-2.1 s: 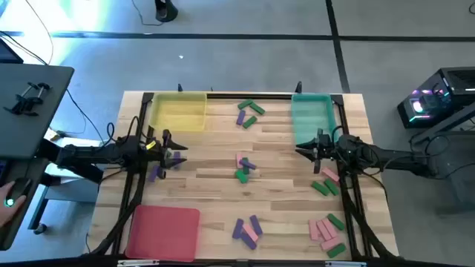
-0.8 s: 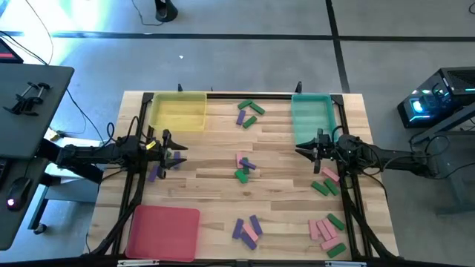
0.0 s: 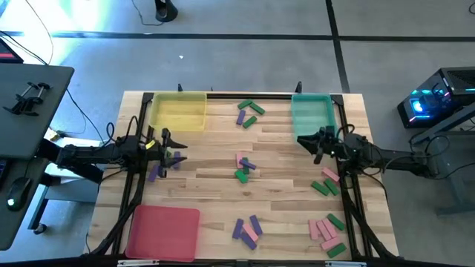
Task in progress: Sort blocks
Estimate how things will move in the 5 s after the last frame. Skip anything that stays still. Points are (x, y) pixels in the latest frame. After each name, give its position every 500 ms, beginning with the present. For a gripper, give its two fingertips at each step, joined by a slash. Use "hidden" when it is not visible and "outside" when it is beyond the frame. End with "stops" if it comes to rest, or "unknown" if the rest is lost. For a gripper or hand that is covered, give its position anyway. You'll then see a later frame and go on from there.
robot's left gripper: (188, 148)/(187, 157) (182, 141)/(180, 150) stops
robot's right gripper: (297, 140)/(297, 137) (295, 154)/(294, 150) (289, 163)/(289, 159) (291, 173)/(292, 168) (312, 192)/(317, 181) (314, 186)/(320, 177) (314, 188)/(317, 183) (310, 186)/(312, 183) (294, 167)/(296, 164) (298, 126)/(301, 123) (306, 107)/(309, 106)

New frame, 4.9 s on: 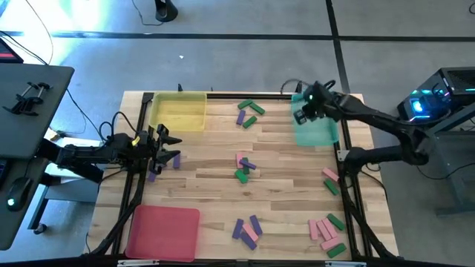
robot's right gripper: (305, 108)/(308, 107) (306, 112)/(309, 111) (302, 114)/(305, 113) (299, 115)/(304, 113) (301, 112)/(310, 109) (316, 113)/(325, 110) (316, 138)/(324, 133) (312, 173)/(318, 168) (318, 193)/(324, 187) (323, 183)/(328, 176) (320, 176)/(325, 169)

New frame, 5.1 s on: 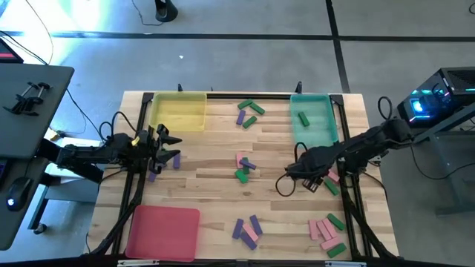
pink block: (313, 230) (313, 230) hidden hidden hidden hidden hidden hidden (272, 175) (259, 171) (253, 176)
robot's left gripper: (182, 141)/(181, 150) (184, 146)/(182, 154) (189, 145)/(188, 153) (189, 145)/(188, 153) (189, 145)/(188, 153) (189, 146)/(188, 154) (189, 146)/(189, 154) (189, 145)/(188, 154) (209, 149)/(209, 158) (239, 162)/(238, 172) (254, 169)/(251, 183)
robot's right gripper: (320, 177)/(325, 169) (319, 195)/(323, 187) (302, 222)/(308, 217) (311, 223)/(323, 216) (305, 227)/(316, 221) (305, 229)/(314, 223) (306, 226)/(309, 223) (281, 193)/(283, 190) (267, 174)/(268, 171) (256, 174)/(256, 169) (250, 177)/(250, 173)

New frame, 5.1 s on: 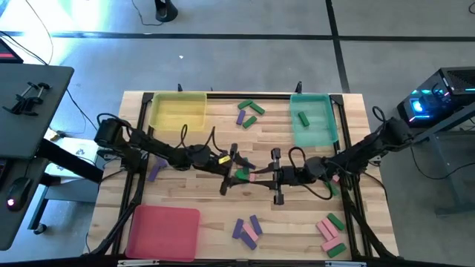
pink block: (252, 177) (253, 173) (251, 174) (250, 171) (250, 174) (222, 185) hidden hidden hidden (178, 226) (178, 226)
robot's left gripper: (255, 170)/(252, 183) (254, 172)/(251, 185) (255, 169)/(252, 183) (254, 174)/(253, 178) (252, 177)/(251, 181) (225, 174)/(225, 178) (189, 221)/(188, 226) (174, 235)/(174, 240) (175, 227)/(176, 231) (172, 218)/(175, 233) (193, 200)/(194, 217)
robot's right gripper: (250, 177)/(250, 172) (251, 176)/(251, 171) (249, 175)/(249, 171) (248, 173)/(248, 168) (248, 177)/(248, 165) (260, 193)/(258, 177) (259, 194)/(257, 177) (259, 194)/(257, 177) (259, 196)/(256, 180) (262, 203)/(258, 186) (264, 203)/(263, 187)

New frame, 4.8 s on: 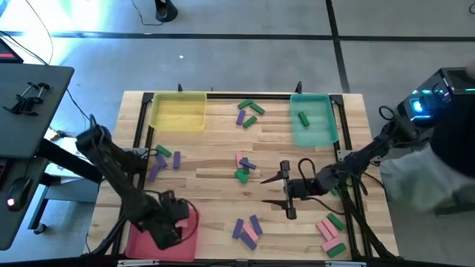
purple block: (177, 160) (177, 160) (177, 160) (177, 160) hidden hidden hidden hidden hidden (209, 102) (186, 94)
robot's left gripper: (182, 211)/(184, 226) (214, 198)/(212, 215) (231, 164)/(236, 179) (201, 150)/(210, 159) (177, 158)/(188, 164) (173, 158)/(183, 163) (175, 159)/(182, 162) (181, 158)/(183, 160) (208, 153)/(210, 155) (214, 113)/(216, 115) (186, 106)/(189, 107)
robot's right gripper: (262, 201)/(260, 184) (266, 205)/(266, 190) stops

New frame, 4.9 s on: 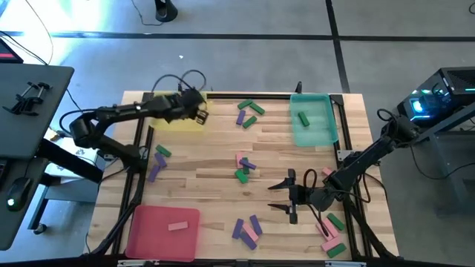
purple block: (186, 94) hidden hidden (184, 112) stops
robot's left gripper: (191, 107)/(193, 109) (180, 112)/(183, 113) (181, 113)/(185, 115) (179, 107)/(188, 111) (195, 106)/(203, 112) (217, 144)/(220, 156) (216, 158)/(219, 170) (216, 162)/(219, 174) stops
robot's right gripper: (268, 204)/(268, 189) (266, 201)/(267, 187) (266, 201)/(267, 187) (266, 201)/(267, 187) (266, 201)/(267, 187) (261, 191)/(263, 177) (252, 154)/(252, 141) (248, 135)/(247, 125) (250, 125)/(250, 116) (253, 125)/(253, 120) (257, 125)/(257, 122)

